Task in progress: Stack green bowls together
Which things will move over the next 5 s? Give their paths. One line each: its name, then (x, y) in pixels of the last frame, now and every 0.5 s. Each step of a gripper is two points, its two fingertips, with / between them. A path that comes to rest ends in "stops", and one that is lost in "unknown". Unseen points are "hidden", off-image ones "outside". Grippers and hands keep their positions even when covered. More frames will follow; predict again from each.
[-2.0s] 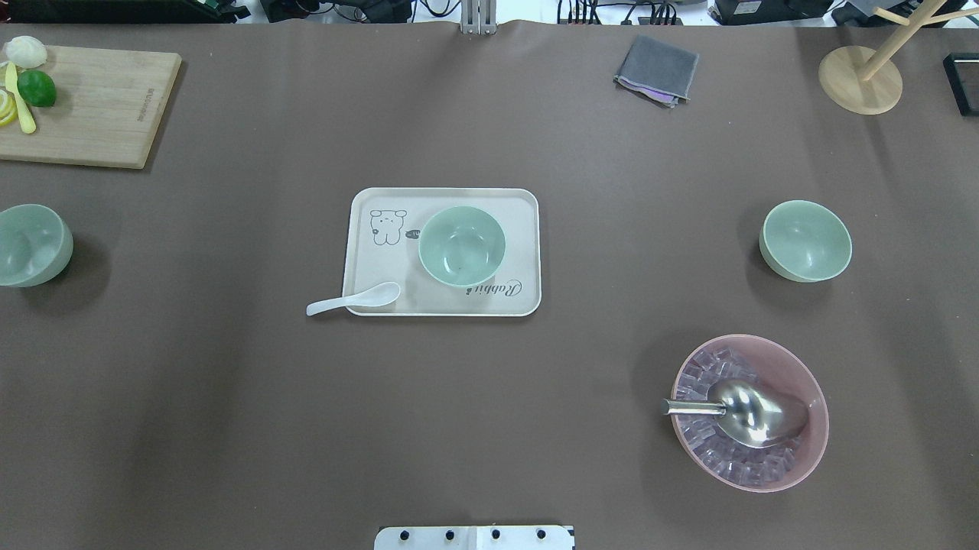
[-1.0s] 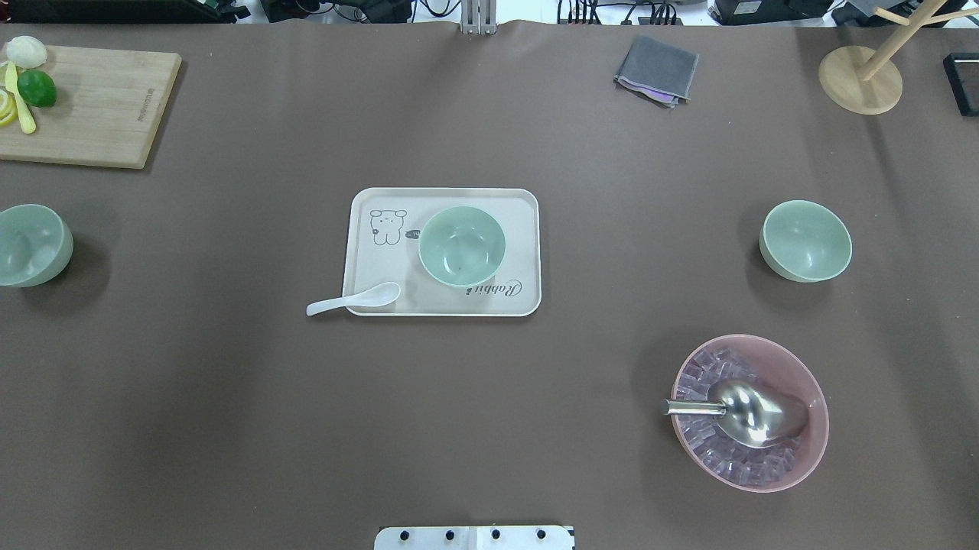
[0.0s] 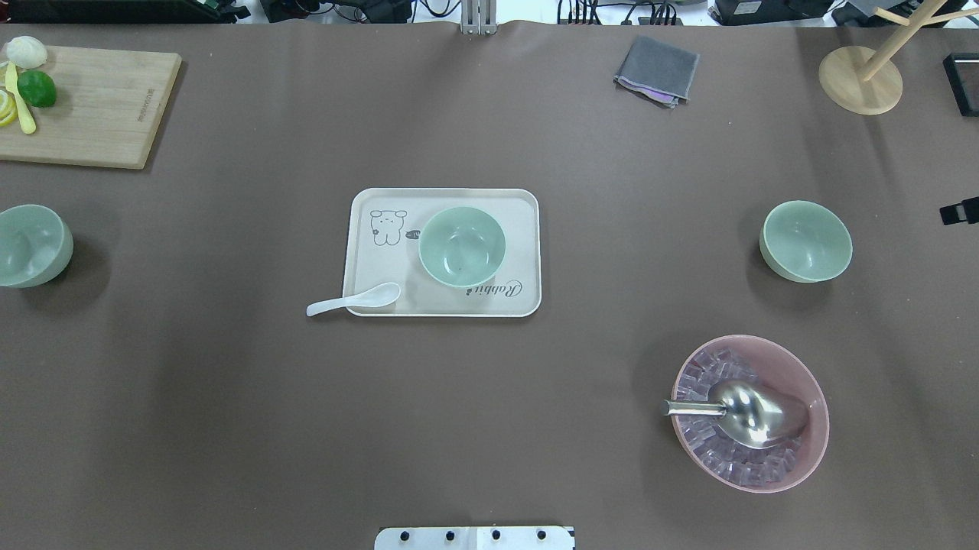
light green bowl: (29, 246) (29, 246) (29, 246) (29, 246) (29, 246) (33, 243) (64, 211) (174, 191) (332, 196) (432, 216) (464, 233)
robot's left gripper: outside outside outside outside outside outside (19, 202)/(20, 202) (132, 187)/(134, 187) (293, 193)/(296, 193) (386, 219)/(388, 218) (417, 233)/(419, 233)
robot's right gripper: (947, 217)/outside (862, 224)/(922, 210) stops

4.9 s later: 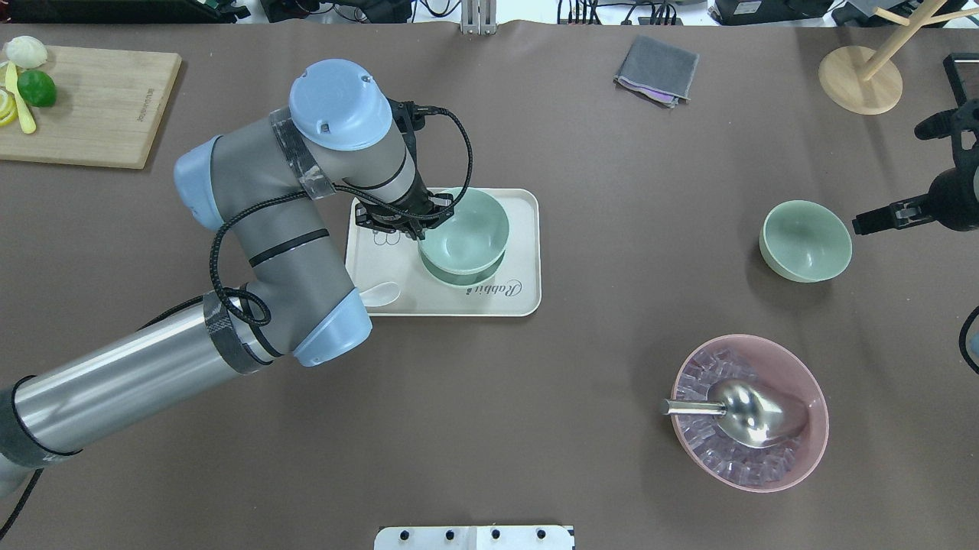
robot's left gripper: (416, 233)/(418, 232) (420, 243)/(422, 242) (421, 247)/(423, 247) (420, 245)/(423, 244) (418, 242)/(420, 241) (422, 241)/(424, 240) (421, 237)/(433, 236) (388, 217)/(440, 212) (230, 165)/(291, 174) (1, 135)/(61, 155) outside
robot's right gripper: (858, 226)/(917, 212) (857, 225)/(916, 211) (857, 225)/(916, 211) (856, 224)/(915, 210) (855, 224)/(914, 209) (855, 224)/(914, 210) (855, 224)/(914, 210) (855, 224)/(915, 210) (853, 224)/(912, 211) (831, 209)/(888, 200) (825, 211)/(876, 209)

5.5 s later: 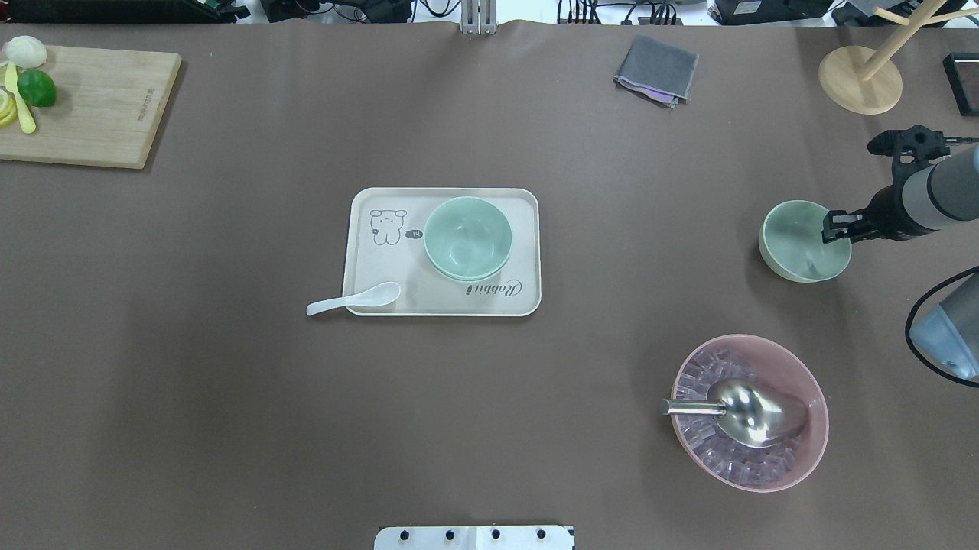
light green bowl: (806, 241) (807, 243) (756, 222) (696, 197) (629, 186) (547, 204) (473, 219) (462, 228) stops
robot's right gripper: (825, 237)/(848, 237) (841, 253)/(856, 253) (838, 248)/(840, 248) (773, 208)/(775, 208) (668, 181)/(671, 181) (580, 204)/(582, 205) (522, 223)/(525, 223) (508, 233)/(510, 233) stops

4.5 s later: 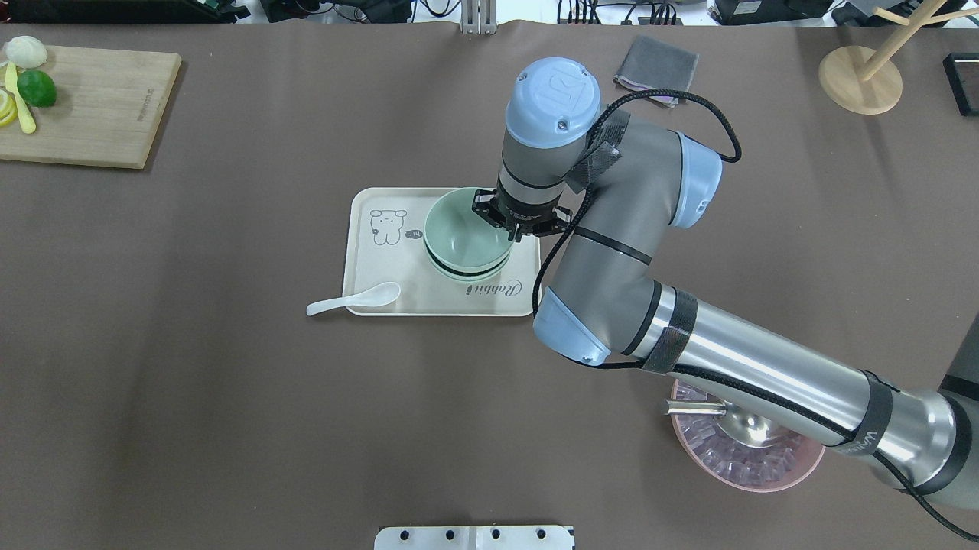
robot's right gripper: (514, 235)/(517, 235) (514, 235)/(516, 236) (509, 237)/(512, 238) (510, 234)/(514, 234) (490, 218)/(542, 224) (551, 186)/(613, 188) (704, 171)/(765, 159) (882, 221)/(947, 204) outside outside outside

